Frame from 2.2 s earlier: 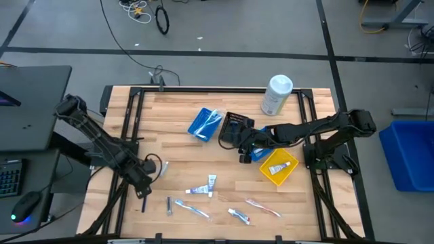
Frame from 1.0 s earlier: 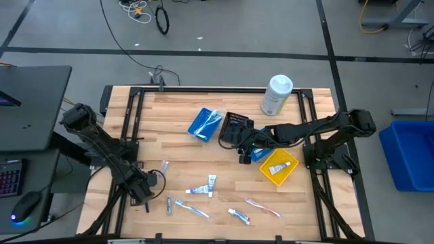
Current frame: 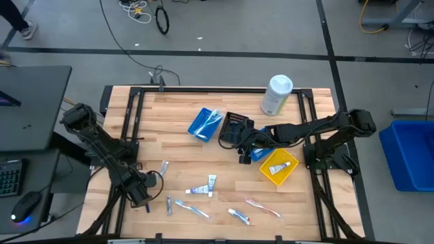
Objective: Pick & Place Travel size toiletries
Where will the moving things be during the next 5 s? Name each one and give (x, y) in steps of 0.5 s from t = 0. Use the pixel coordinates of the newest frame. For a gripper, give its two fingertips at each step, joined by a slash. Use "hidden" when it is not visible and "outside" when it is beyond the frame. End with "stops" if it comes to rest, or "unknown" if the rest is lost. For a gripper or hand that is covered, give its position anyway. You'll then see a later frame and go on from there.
dark blue pen: (146, 201) (146, 198) (152, 194) (186, 168) (220, 143) hidden hidden hidden hidden (231, 133) (231, 133)
robot's left gripper: (141, 185)/(141, 192) (141, 187)/(142, 190) (147, 186)/(147, 187) (177, 161)/(178, 162) (221, 130)/(221, 131) (235, 121)/(235, 122) (234, 121)/(234, 122) (232, 121)/(232, 126) (232, 122)/(231, 128) (202, 117)/(203, 123) (190, 135)/(191, 140)
robot's right gripper: (232, 146)/(233, 137) (232, 145)/(233, 138) (232, 146)/(233, 138) (242, 139)/(244, 131) (273, 133)/(278, 128) (276, 135)/(280, 130) (278, 139)/(282, 135) (275, 140)/(279, 135) (273, 140)/(278, 135) (255, 140)/(259, 134) (235, 154)/(237, 143)

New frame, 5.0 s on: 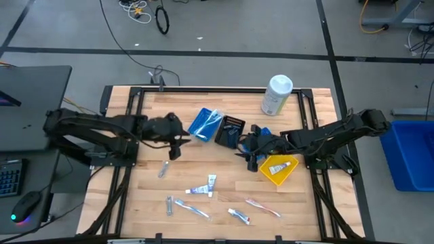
silver nail clipper: (163, 169) (163, 169) (163, 169) (163, 169) hidden hidden hidden (212, 153) (216, 152) (216, 150) (234, 144)
robot's left gripper: (190, 135)/(191, 140) (193, 158)/(193, 163) (193, 162)/(193, 167) (169, 160)/(171, 167) (159, 165)/(164, 170) (162, 166)/(165, 170) (182, 161)/(183, 162) (213, 151)/(213, 153) (215, 150)/(215, 152) stops
robot's right gripper: (235, 154)/(237, 143) (234, 155)/(235, 145) (234, 158)/(235, 150) (236, 159)/(237, 150) (239, 160)/(241, 152) (239, 159)/(240, 152) (232, 156)/(233, 149) (218, 153)/(220, 144) (214, 153)/(214, 147) (214, 151)/(215, 149) (233, 144)/(233, 142)

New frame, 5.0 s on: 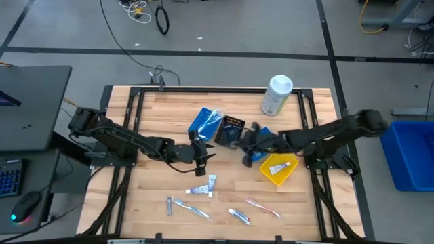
silver nail clipper: (234, 144) hidden hidden hidden hidden (253, 146) stops
small toothpaste tube: (239, 216) (239, 216) (239, 216) (239, 216) (239, 216) (239, 216) (239, 216) (239, 216) (240, 211) (243, 204) hidden
robot's right gripper: (233, 144)/(233, 142) (258, 138)/(259, 137) (256, 138)/(259, 136) (242, 145)/(243, 140) (228, 165)/(228, 157) (233, 188)/(233, 179) (232, 210)/(231, 200) (237, 219)/(237, 210) (239, 217)/(239, 212) (255, 184)/(256, 181) (280, 169)/(280, 167)

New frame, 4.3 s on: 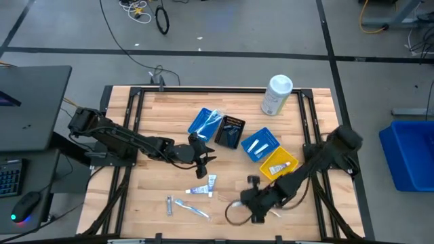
small toothpaste tube: (243, 204) hidden hidden hidden (280, 167) (280, 167) hidden hidden hidden hidden hidden
wrapped red toothbrush: (263, 208) (263, 208) (263, 208) (263, 208) (263, 208) hidden hidden (243, 180) (240, 180) (236, 179) (230, 176)
robot's left gripper: (215, 151)/(216, 157) (214, 151)/(216, 157) (215, 151)/(216, 157) (215, 151)/(216, 157) (214, 151)/(216, 157) (215, 151)/(216, 157) (221, 168)/(221, 174) (233, 177)/(231, 189) (231, 176)/(230, 186) (231, 177)/(230, 184) (231, 177)/(230, 182)
robot's right gripper: (243, 204)/(243, 201) (278, 169)/(278, 166) (281, 169)/(282, 164) (260, 200)/(258, 191) (258, 208)/(257, 201) (250, 206)/(250, 206) (242, 189)/(242, 189) (238, 181)/(238, 180) (236, 181)/(236, 181) (236, 179)/(235, 178) (236, 180)/(235, 176)

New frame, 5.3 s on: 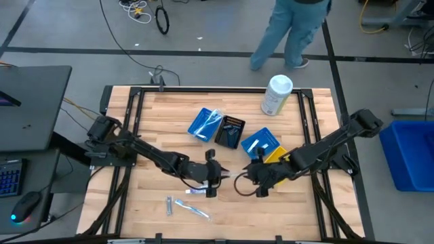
wrapped red toothbrush: (226, 174) (211, 141) (205, 124) (205, 124) stops
robot's left gripper: (229, 172)/(229, 176) (203, 130)/(206, 133) (199, 127)/(202, 130) (194, 130)/(198, 133) (200, 125)/(203, 128) (198, 128)/(203, 133) (197, 127)/(203, 133) (210, 153)/(213, 159) (204, 184)/(205, 192) (203, 182)/(205, 192) (200, 194)/(200, 204)
robot's right gripper: (243, 176)/(243, 169) (249, 173)/(249, 167) (248, 174)/(248, 167) (248, 174)/(248, 167) (248, 174)/(249, 167) (248, 174)/(249, 167) (246, 176)/(246, 169) (243, 184)/(243, 172) (238, 189)/(238, 178) (244, 188)/(244, 179) (245, 186)/(246, 178)

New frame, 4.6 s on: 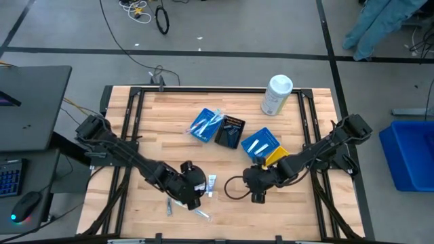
silver nail clipper: (169, 206) hidden hidden hidden hidden hidden hidden hidden hidden hidden (202, 189)
robot's left gripper: (204, 181)/(206, 191) (196, 200)/(196, 210) (187, 205)/(186, 215) (174, 205)/(177, 212) (179, 200)/(181, 208) (183, 196)/(185, 204) (179, 204)/(181, 213) (160, 210)/(158, 218) (165, 206)/(162, 213) (166, 207)/(165, 210) (199, 188)/(200, 191)
robot's right gripper: (247, 186)/(247, 177) (244, 186)/(245, 179) (243, 188)/(243, 180) (243, 188)/(243, 179) (244, 188)/(244, 181) (273, 188)/(274, 182) (261, 187)/(262, 180) (256, 189)/(257, 182) (256, 189)/(257, 182) (249, 186)/(249, 178) (231, 183)/(231, 173)

